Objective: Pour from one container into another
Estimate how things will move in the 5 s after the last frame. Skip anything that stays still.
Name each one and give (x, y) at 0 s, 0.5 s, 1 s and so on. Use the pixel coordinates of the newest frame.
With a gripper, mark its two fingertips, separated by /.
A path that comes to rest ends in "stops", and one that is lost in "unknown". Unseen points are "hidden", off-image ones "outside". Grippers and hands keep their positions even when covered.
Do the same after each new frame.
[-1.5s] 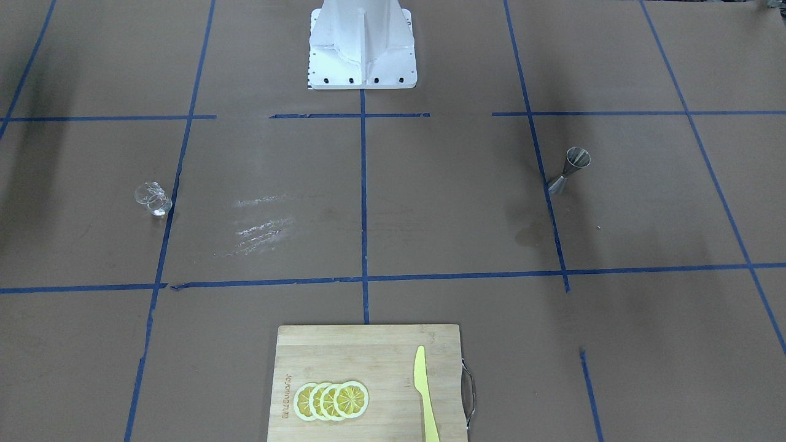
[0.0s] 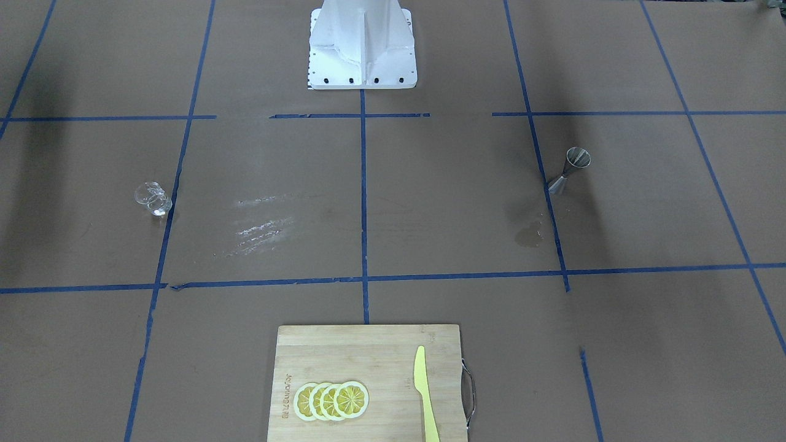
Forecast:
robot's left gripper: outside outside outside outside outside/(765, 175) (711, 202)/(658, 185) (631, 191)/(586, 179) (615, 175)/(571, 167) (608, 170)/(565, 163) (601, 170)/(560, 163) (599, 175)/(558, 169)

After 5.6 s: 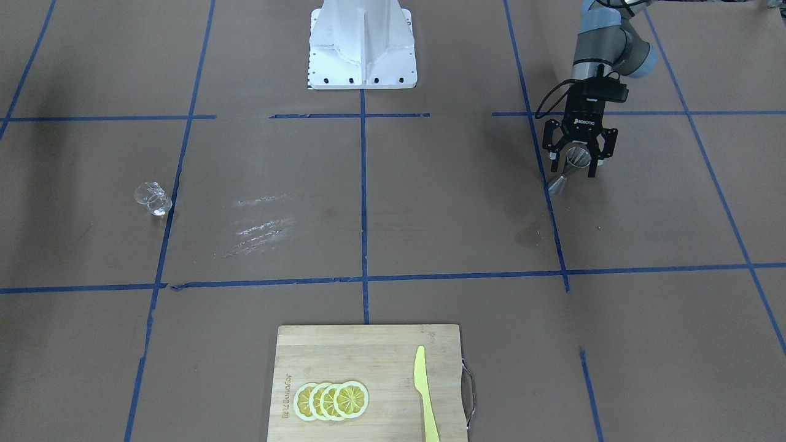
steel double-cone jigger: (569, 171) (569, 171) (569, 171) (569, 171) (569, 171) (569, 170) (569, 169) (569, 168) (560, 160) (548, 149) (536, 138)
robot's left gripper: (590, 178)/(555, 173) (587, 180)/(554, 175) (583, 180)/(552, 175) (571, 181)/(555, 178) (570, 181)/(555, 178) (571, 181)/(556, 178) (568, 180)/(557, 178) (568, 179)/(558, 177) (567, 174)/(558, 171) (557, 159)/(547, 155) (538, 150)/(529, 145)

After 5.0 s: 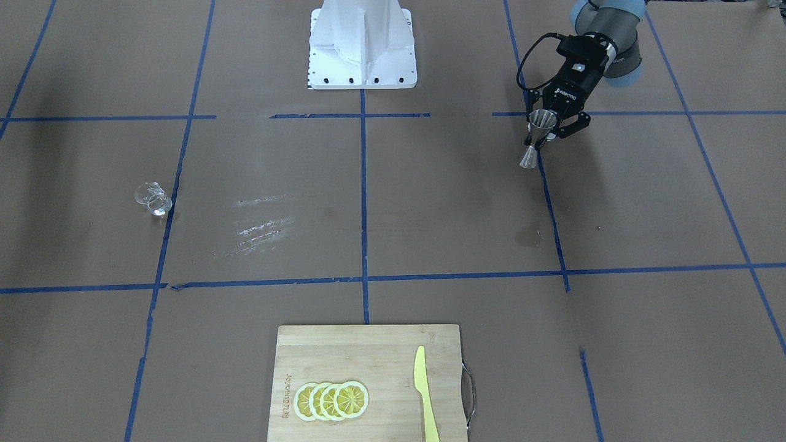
steel double-cone jigger: (536, 138) (490, 146) (445, 155) (399, 164) (383, 170) (369, 176) (361, 179) stops
robot's left gripper: (536, 150)/(527, 145) (501, 142)/(494, 136) (457, 151)/(451, 144) (396, 176)/(392, 167) (368, 191)/(365, 183) (361, 192)/(358, 184) stops
robot's right gripper: outside outside outside outside outside outside (29, 174)/outside (114, 188)/(61, 186) (142, 186)/(91, 183) (158, 190)/(109, 187) (170, 193)/(122, 190)

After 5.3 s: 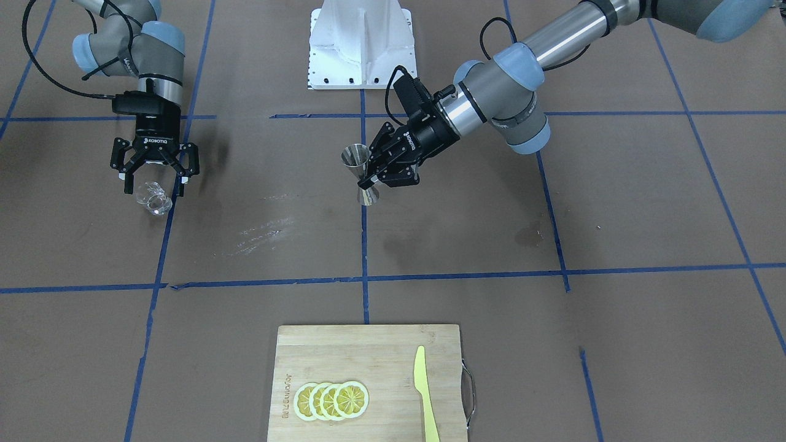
small clear glass cup: (154, 199) (154, 199) (154, 199) (154, 199) (154, 199) (154, 199) (153, 198) (152, 197) (151, 195) (144, 188) (144, 185)
robot's right gripper: (178, 199)/(131, 196) (176, 204)/(130, 200) (174, 207)/(131, 203) (168, 211)/(131, 207) (167, 212)/(130, 209) (168, 211)/(132, 208) (169, 211)/(135, 208) (165, 212)/(141, 210) (163, 210)/(139, 208) (161, 201)/(136, 203) (151, 204)/(125, 207)

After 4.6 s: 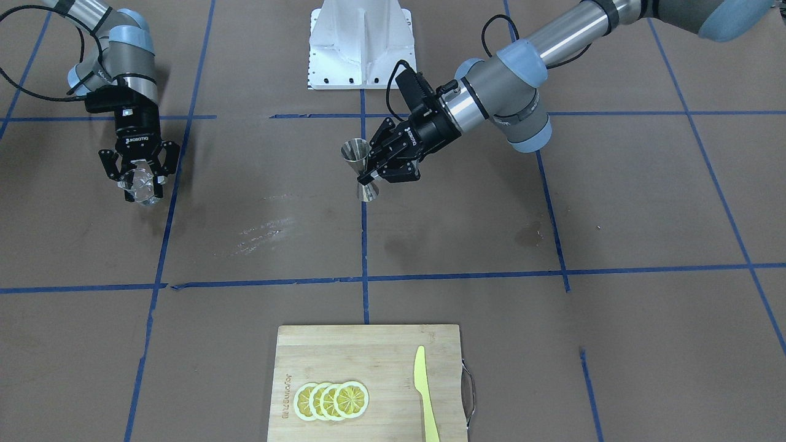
small clear glass cup: (142, 187) (144, 184) (146, 182) (161, 178) (189, 174) (217, 170) (246, 160) (275, 150) (291, 142) (302, 135) (311, 131)
robot's left gripper: (360, 181)/(357, 173) (362, 177)/(359, 169) (364, 176)/(361, 168) (365, 175)/(362, 167) (366, 173)/(363, 165) (366, 174)/(363, 166) (365, 174)/(363, 166) (364, 173)/(361, 165) (364, 173)/(361, 165) (363, 171)/(359, 163) (359, 166)/(356, 157)
robot's right gripper: (157, 200)/(132, 203) (152, 204)/(126, 207) (156, 199)/(129, 202) (173, 190)/(145, 194) (206, 193)/(177, 196) (233, 192)/(203, 193) (263, 179)/(232, 176) (289, 172)/(260, 169) (308, 162)/(280, 159) (317, 157)/(291, 153) (319, 156)/(293, 152)

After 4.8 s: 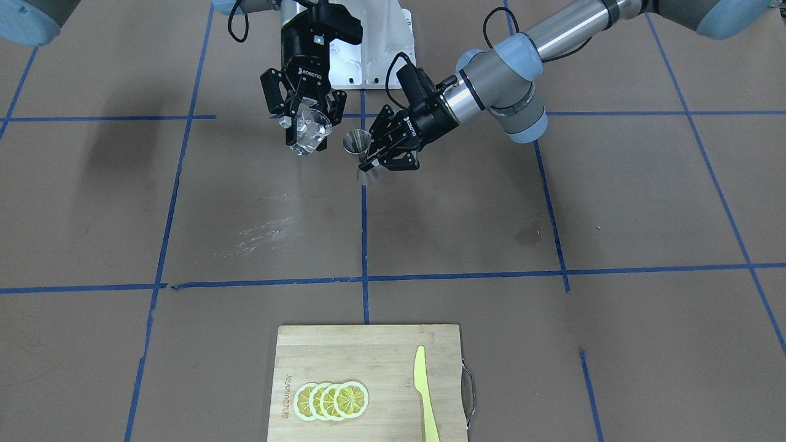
small clear glass cup: (308, 131) (313, 130) (318, 129) (323, 128) (325, 126) (327, 124) stops
robot's right gripper: (318, 157)/(292, 152) (321, 155)/(296, 151) (326, 154)/(301, 148) (331, 152)/(307, 147) (329, 154)/(307, 147) (330, 150)/(310, 141) (332, 147)/(315, 137) stops

